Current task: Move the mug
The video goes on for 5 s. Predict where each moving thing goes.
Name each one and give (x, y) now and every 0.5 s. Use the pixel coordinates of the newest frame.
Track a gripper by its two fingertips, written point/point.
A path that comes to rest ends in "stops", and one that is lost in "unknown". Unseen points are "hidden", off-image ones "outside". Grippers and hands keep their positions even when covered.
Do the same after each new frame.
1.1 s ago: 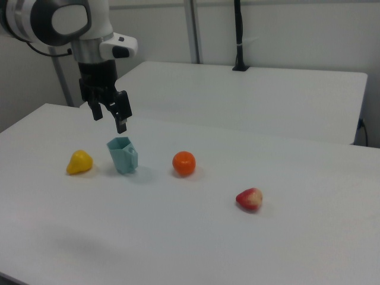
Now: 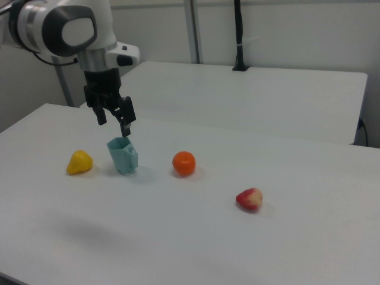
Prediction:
teal mug: (123, 156) (123, 156) (123, 156) (123, 156) (123, 155) (124, 155) (120, 148) (116, 142) (116, 140) (130, 154) (144, 169)
gripper: (127, 135)/(106, 125) (139, 141)/(109, 140) (151, 140)/(123, 149) (156, 149)/(133, 161) (147, 151)/(129, 161) (143, 156)/(135, 161) (138, 157)/(133, 160) (130, 157)/(124, 160) (118, 146)/(111, 147) (121, 152)/(114, 151) (133, 180)/(127, 178)

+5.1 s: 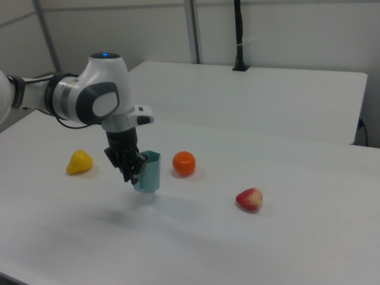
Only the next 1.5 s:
teal mug: (147, 172) (149, 181) (151, 190) (150, 190)
gripper: (137, 183)/(131, 181) (140, 197)/(135, 195) (140, 205)/(132, 200) (145, 193)/(124, 183)

